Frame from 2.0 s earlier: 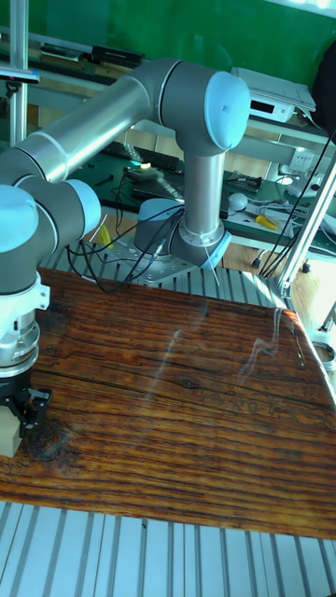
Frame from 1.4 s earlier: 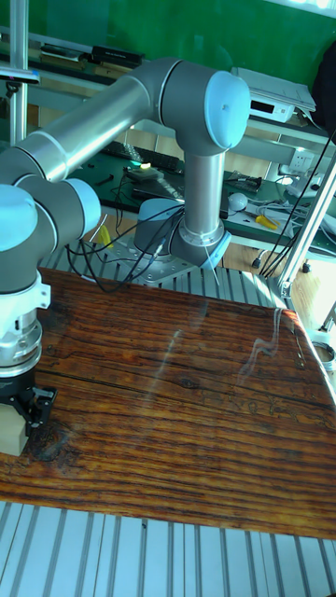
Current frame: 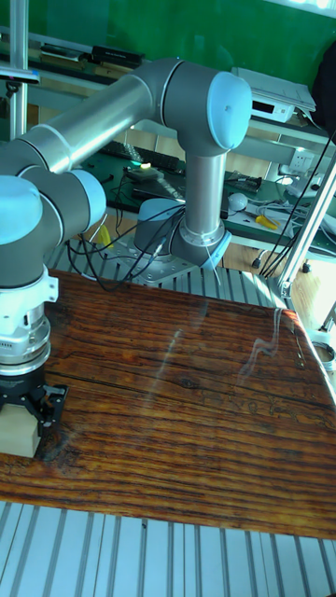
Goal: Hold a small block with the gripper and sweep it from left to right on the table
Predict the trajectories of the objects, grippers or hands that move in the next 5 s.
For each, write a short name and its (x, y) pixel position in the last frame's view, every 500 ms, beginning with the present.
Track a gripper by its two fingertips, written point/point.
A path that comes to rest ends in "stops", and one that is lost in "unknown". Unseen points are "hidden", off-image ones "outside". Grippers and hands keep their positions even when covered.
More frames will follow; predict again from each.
small wooden block: (16, 430) (15, 434) (14, 437) (14, 439) (14, 440) (14, 441) (22, 443) (28, 445) (32, 447) (34, 447) (35, 446)
black two-finger gripper: (0, 430)/(38, 437) (0, 433)/(38, 440) (0, 437)/(37, 443) (0, 439)/(36, 445) (0, 440)/(37, 446) (0, 441)/(37, 447) (5, 443)/(44, 449) (10, 445)/(51, 451) (14, 446)/(55, 453) (16, 446)/(57, 453) (18, 446)/(58, 453)

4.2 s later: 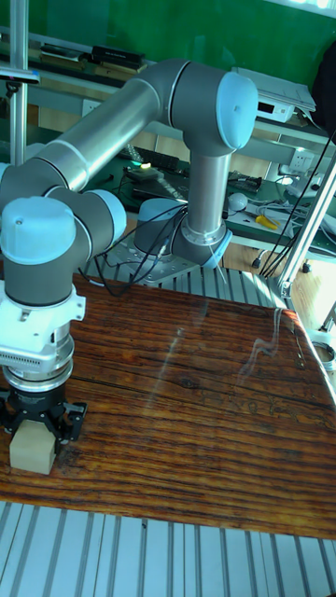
small wooden block: (33, 447) (34, 447) (36, 446) (38, 446) (40, 446) (41, 447) (42, 448) (42, 448) (55, 450) (49, 447) (35, 441)
black two-finger gripper: (15, 446)/(56, 453) (17, 446)/(57, 453) (19, 446)/(59, 453) (21, 446)/(61, 453) (23, 446)/(63, 454) (24, 447)/(64, 455) (25, 448)/(64, 457) (26, 449)/(65, 459) (38, 450)/(78, 460) (32, 447)/(73, 456) (17, 442)/(59, 450)

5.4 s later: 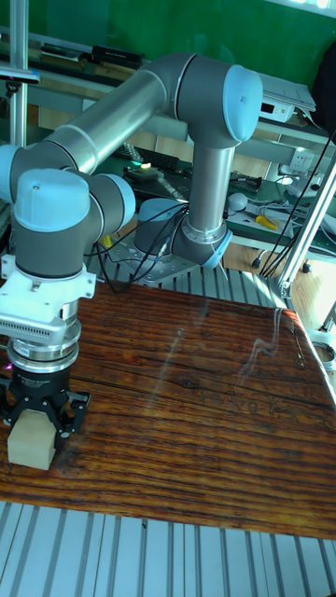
small wooden block: (32, 440) (31, 438) (30, 437) (34, 445) (39, 452) (41, 452) (43, 452) (50, 453) (52, 453) stops
black two-finger gripper: (14, 441)/(56, 449) (12, 441)/(55, 447) (9, 442)/(53, 445) (14, 448)/(57, 451) (18, 454)/(61, 458) (20, 454)/(63, 458) (22, 454)/(65, 458) (30, 455)/(72, 459) (32, 455)/(74, 460) stops

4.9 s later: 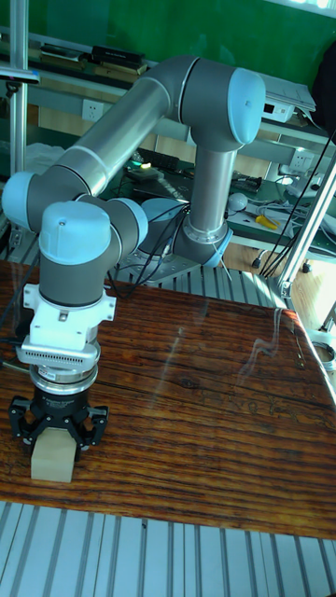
small wooden block: (54, 455) (55, 455) (56, 456) (57, 456) (58, 456) (62, 456) (73, 457) (84, 457) (89, 458) (86, 459) (83, 460)
black two-finger gripper: (33, 457)/(76, 461) (35, 457)/(77, 462) (36, 458)/(79, 462) (37, 458)/(80, 463) (39, 459)/(81, 463) (42, 459)/(84, 464) (53, 459)/(95, 464) (65, 459)/(106, 465) (70, 459)/(112, 465) (67, 461)/(108, 465) (63, 462)/(105, 465)

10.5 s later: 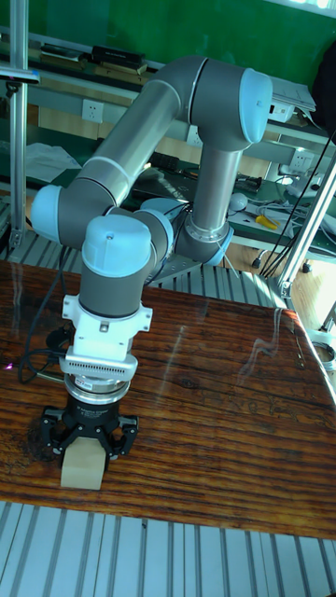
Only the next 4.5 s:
small wooden block: (83, 463) (84, 463) (84, 463) (85, 463) (86, 464) (87, 464) (88, 464) (89, 464) stops
black two-finger gripper: (63, 465)/(106, 469) (64, 465)/(106, 469) (64, 466)/(107, 469) (65, 466)/(108, 470) (66, 466)/(108, 470) (67, 466)/(109, 470) (69, 466)/(111, 470) (70, 466)/(112, 471) stops

